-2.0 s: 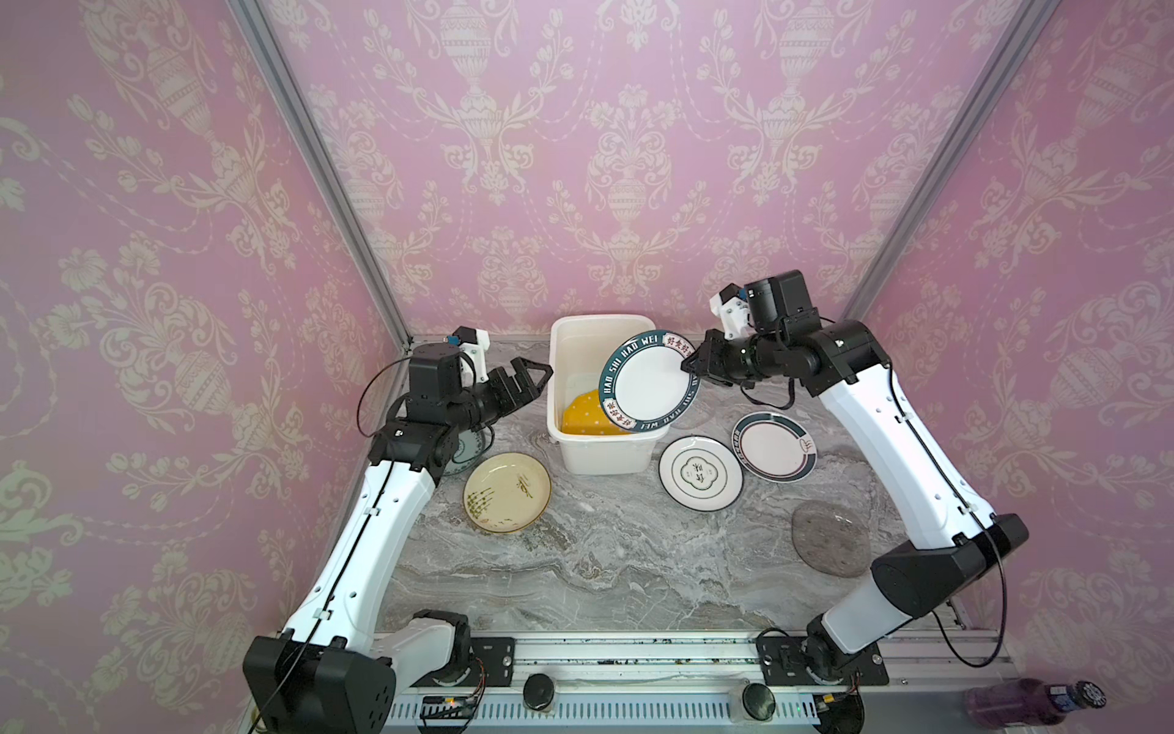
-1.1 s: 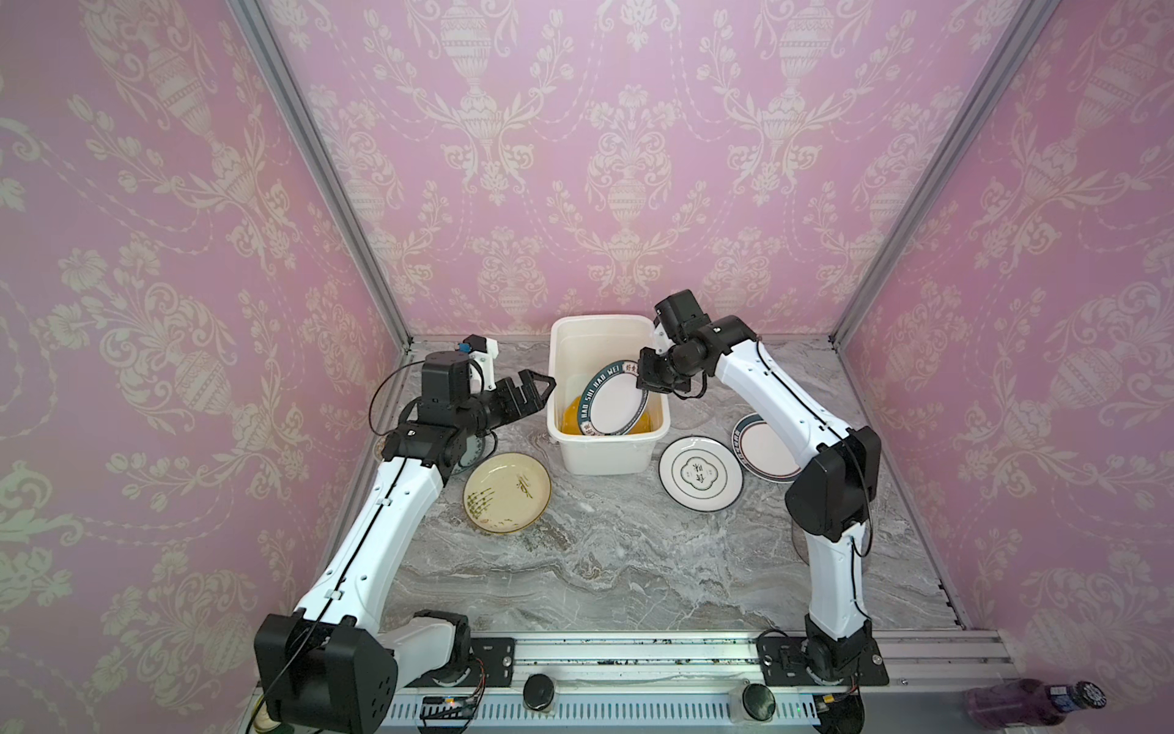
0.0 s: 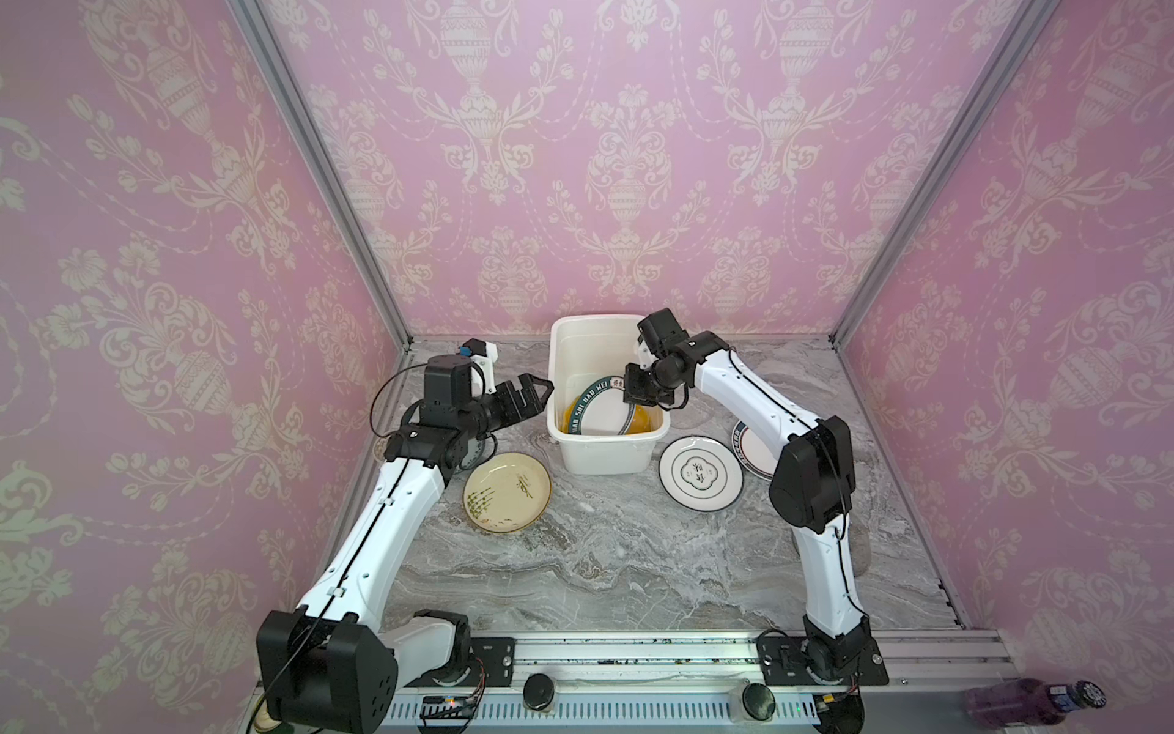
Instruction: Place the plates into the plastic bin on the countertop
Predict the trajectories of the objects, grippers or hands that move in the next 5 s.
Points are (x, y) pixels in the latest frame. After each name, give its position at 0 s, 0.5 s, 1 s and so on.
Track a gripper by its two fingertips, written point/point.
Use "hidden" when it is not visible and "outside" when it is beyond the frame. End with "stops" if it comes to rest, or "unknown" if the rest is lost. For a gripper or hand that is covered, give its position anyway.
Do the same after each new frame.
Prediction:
robot's left gripper: (517, 402)/(552, 386) (517, 402)/(552, 386) (517, 402)/(552, 386) (517, 404)/(553, 388) (520, 401)/(554, 385) (521, 403)/(554, 386) (519, 402)/(552, 386) (508, 387)/(544, 374) (561, 353)/(606, 357) (697, 395)/(744, 428) (765, 445)/(809, 486)
robot's right gripper: (624, 400)/(626, 400) (625, 404)/(631, 405) (623, 406)/(631, 406) (625, 408)/(639, 408) (630, 418)/(645, 415) (632, 433)/(652, 424) (631, 419)/(654, 410) (623, 344)/(657, 336) (723, 366)/(759, 371) (816, 415)/(843, 439) (823, 442)/(846, 472)

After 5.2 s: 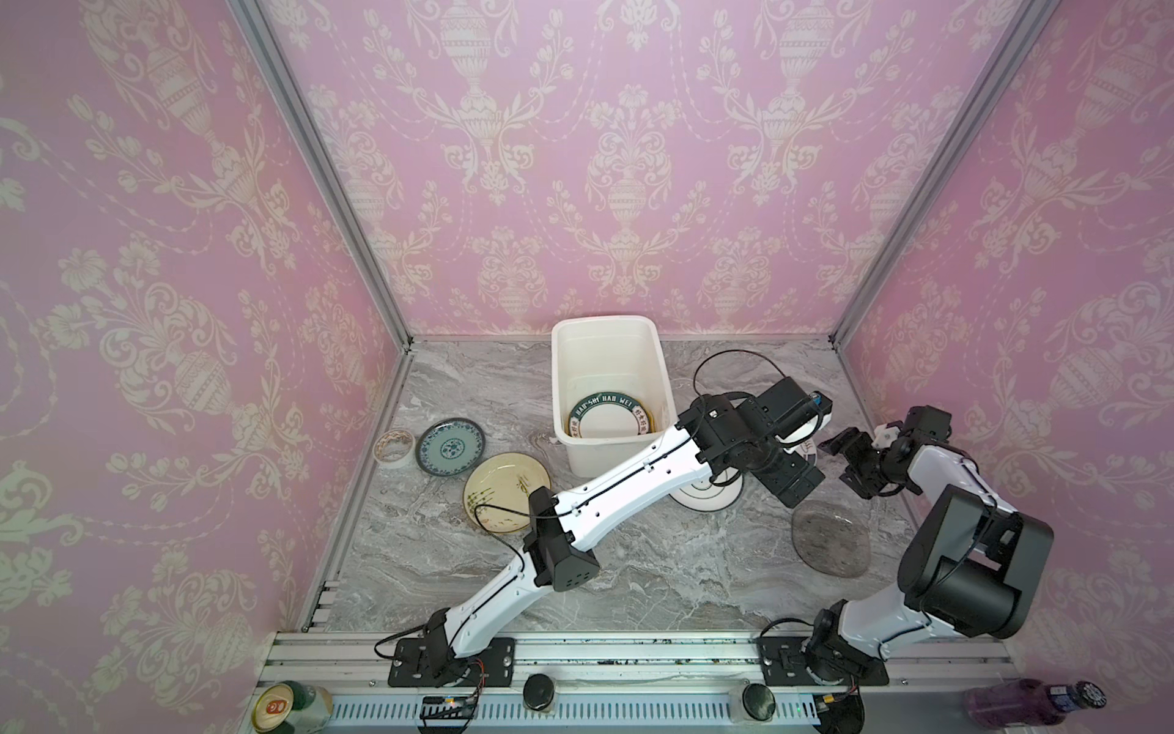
white plate with green and red rim: (774, 446) (774, 446) (774, 446) (774, 445) (775, 440) (778, 429) (781, 418) (758, 407) (695, 396) (633, 386) (607, 395)
robot's left gripper: (764, 446)/(808, 487) (767, 449)/(811, 489) (768, 450)/(811, 490) (767, 450)/(811, 490) (766, 450)/(810, 490) (765, 450)/(809, 490) (761, 437)/(806, 478) (711, 391)/(762, 430) (617, 377)/(670, 401) (522, 403)/(573, 388) (526, 413)/(571, 388)
robot's right gripper: (821, 446)/(840, 475) (816, 455)/(825, 477) (810, 447)/(814, 465) (808, 449)/(811, 462) (804, 458)/(805, 464) (809, 459)/(809, 460) (824, 440)/(825, 441) (796, 410)/(796, 411) (746, 370)/(746, 371) (669, 372)/(670, 373) (637, 378)/(638, 378)

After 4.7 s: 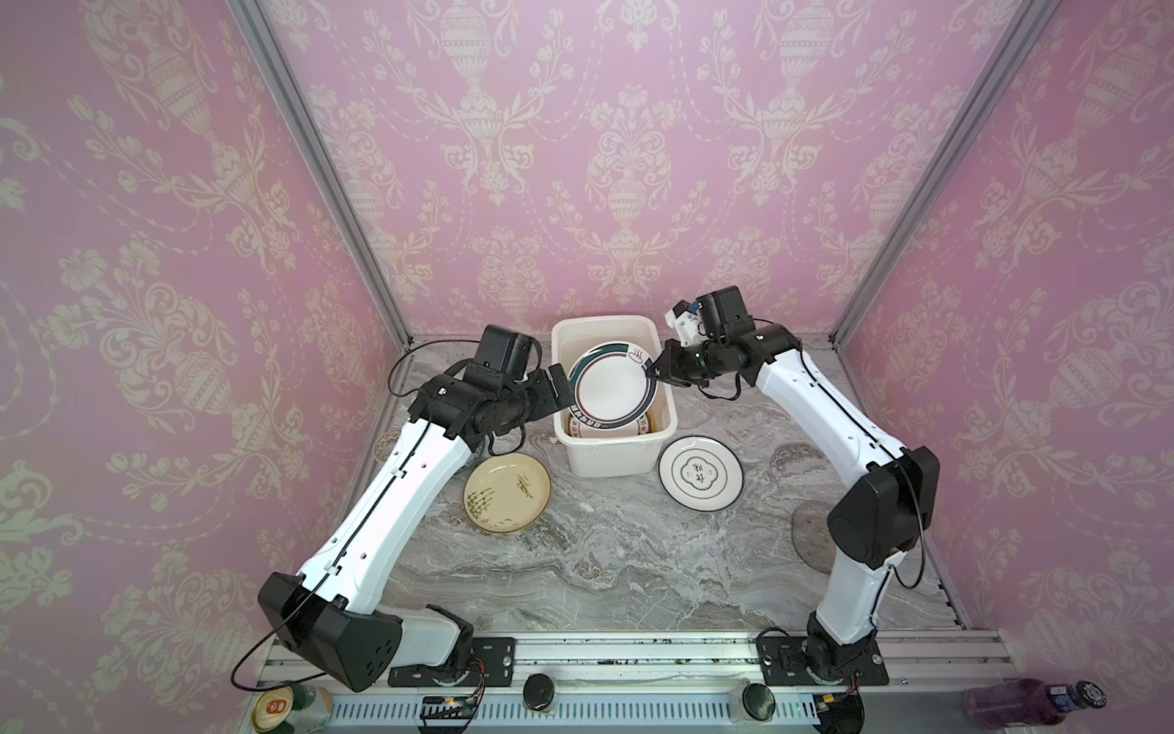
white plate with green and red rim: (613, 385) (606, 400) (607, 409) (605, 413) (605, 413) (609, 415) (616, 426) stops
robot's left gripper: (523, 410)/(570, 388) (527, 413)/(571, 389) (528, 415)/(572, 390) (530, 416)/(573, 391) (530, 415)/(574, 390) (530, 414)/(573, 390) (530, 413)/(573, 388) (531, 401)/(574, 378) (583, 378)/(635, 386) (698, 426)/(733, 478) (738, 468)/(758, 529)
robot's right gripper: (648, 372)/(650, 373) (638, 388)/(639, 388) (635, 400)/(636, 400) (627, 404)/(634, 403) (625, 404)/(637, 402) (630, 405)/(644, 402) (638, 401)/(654, 396) (632, 372)/(652, 366) (704, 369)/(725, 371) (765, 418)/(782, 430) (768, 449)/(785, 466)

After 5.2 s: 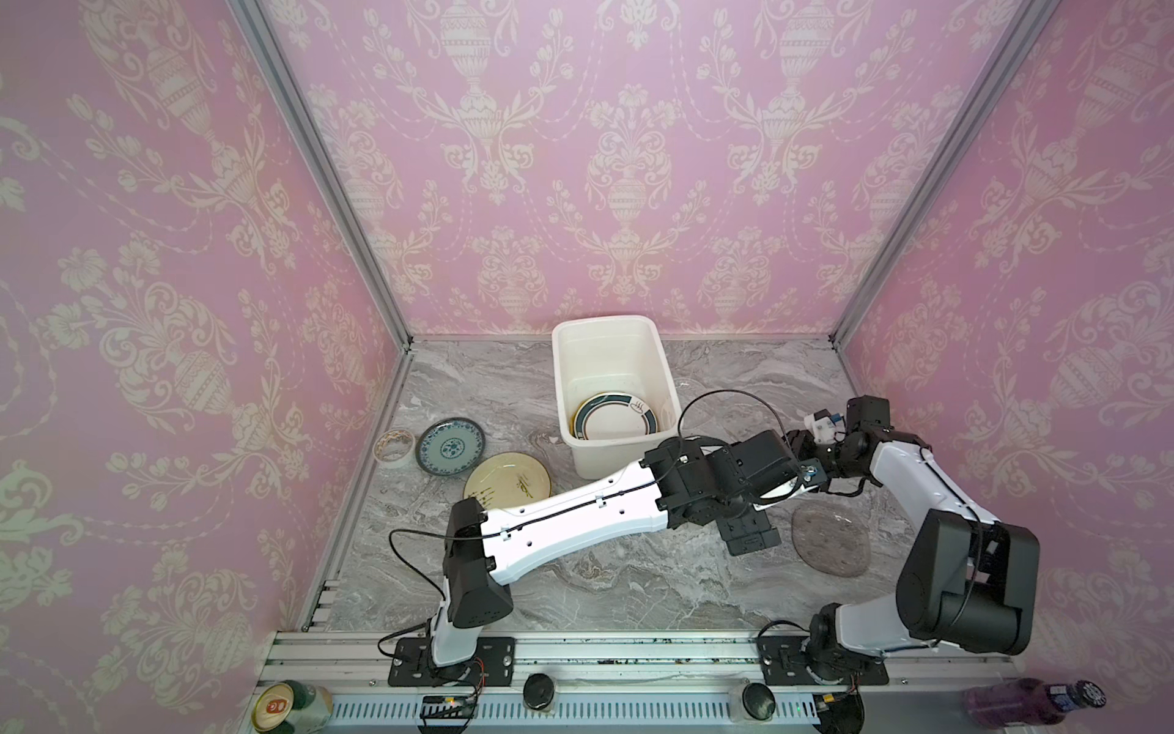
white plate with thin dark rim and central characters: (704, 473) (704, 473) (704, 473) (699, 471) (695, 469) (695, 467) (698, 459) (704, 440) (710, 422) (695, 400) (673, 381)
robot's left gripper: (740, 471)/(762, 531) (736, 477)/(759, 536) (731, 470)/(758, 526) (726, 465)/(756, 518) (726, 464)/(756, 518) (725, 462)/(756, 515) (724, 456)/(758, 508) (694, 411)/(743, 446) (620, 387)/(670, 387) (618, 396)/(653, 386) (636, 401)/(654, 392)
robot's right gripper: (761, 453)/(777, 472) (746, 462)/(760, 480) (730, 464)/(743, 480) (719, 462)/(730, 475) (718, 456)/(727, 468) (712, 460)/(721, 471) (709, 464)/(714, 469) (722, 460)/(724, 461) (746, 425)/(747, 426) (738, 397)/(738, 398) (711, 387)/(712, 388)

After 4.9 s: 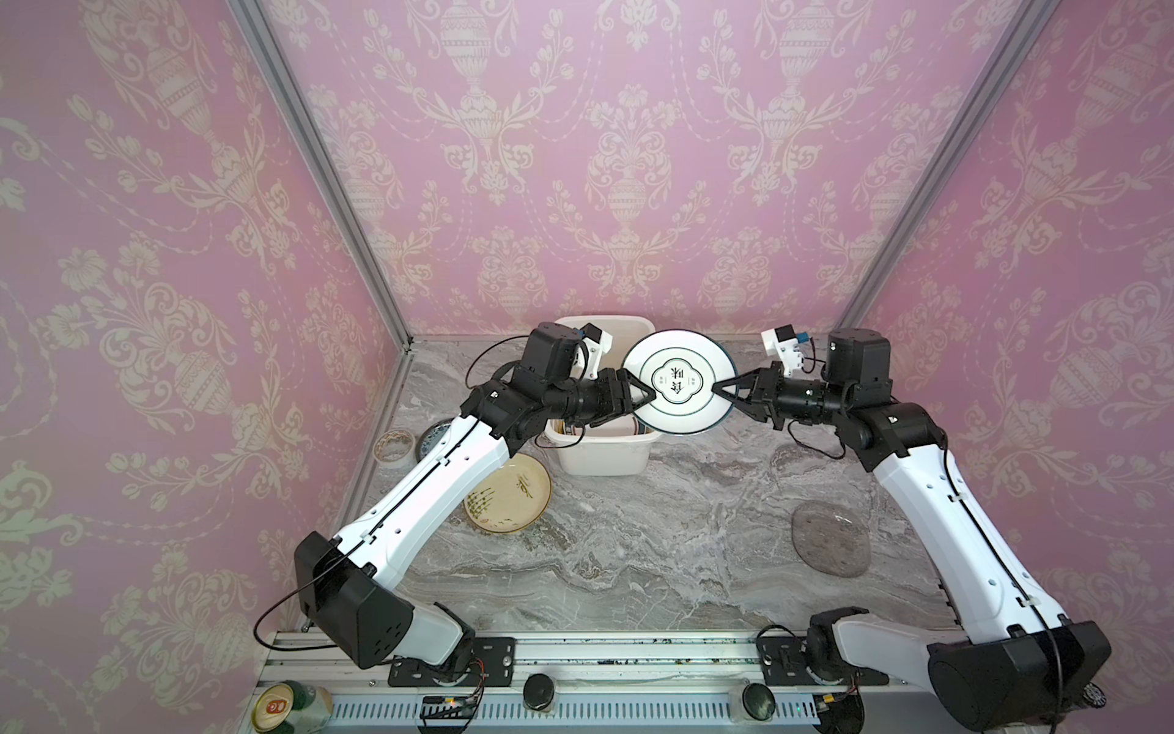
white plate with thin dark rim and central characters: (679, 382) (650, 379) (622, 376) (607, 380) (610, 396) (613, 405) (613, 410) (610, 413) (605, 415) (604, 417) (596, 420)
robot's left gripper: (631, 404)/(654, 395) (644, 390)/(650, 386) (627, 383)/(630, 381) (582, 389)/(585, 387) (589, 402)/(592, 401) (599, 412)/(603, 411) (597, 418)/(605, 417) (587, 426)/(604, 423) (575, 430)/(595, 428) (564, 429)/(593, 428) (554, 428)/(590, 429)
robot's right gripper: (713, 387)/(714, 389) (702, 384)/(703, 385) (696, 378)/(704, 392) (701, 391)/(713, 405) (699, 397)/(711, 411) stops

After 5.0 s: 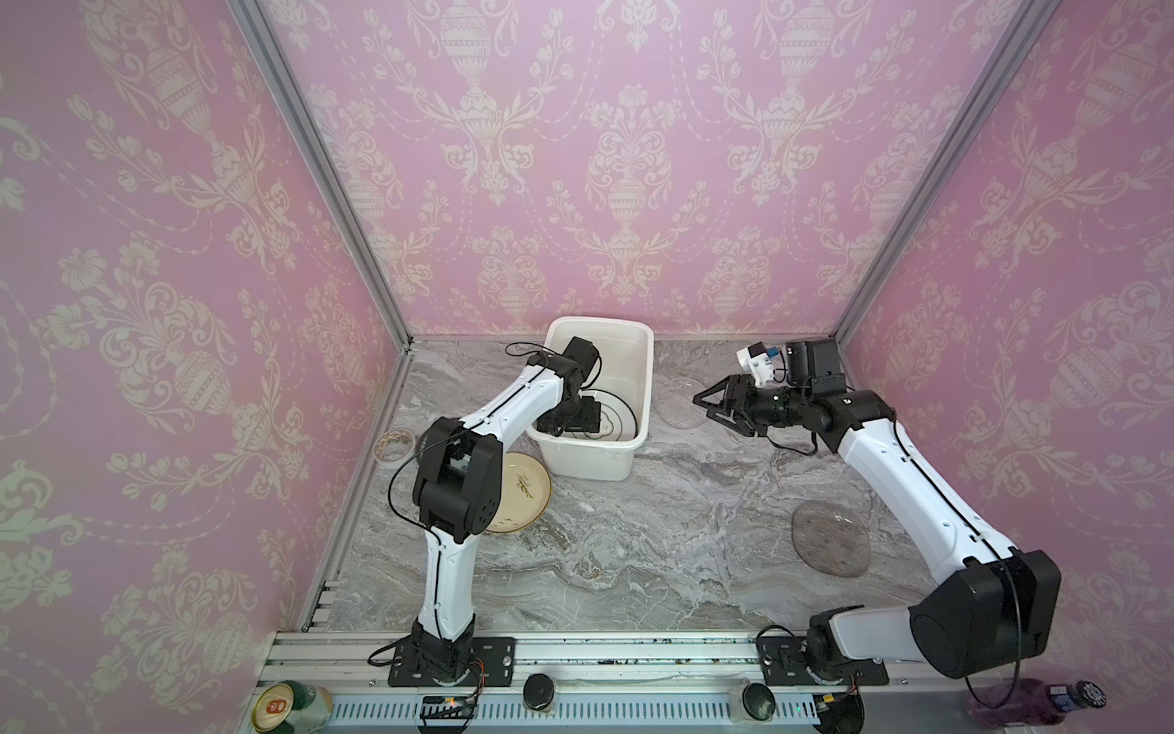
robot's left gripper: (554, 428)/(590, 429) (552, 425)/(594, 428) (549, 413)/(592, 416) (544, 357)/(597, 361) (493, 386)/(551, 393) (481, 418)/(538, 422) (477, 423)/(534, 426) (478, 423)/(534, 426) (474, 433)/(531, 431) (451, 460)/(506, 446) (449, 501)/(497, 473)
robot's right gripper: (694, 399)/(707, 413) (694, 399)/(706, 412) (694, 400)/(706, 413) (702, 409)/(718, 420) (688, 429)/(714, 434) (649, 430)/(677, 432) (628, 423)/(647, 424) (645, 417)/(651, 417) (653, 411)/(659, 412) (667, 414)/(675, 414) (658, 389)/(679, 391)

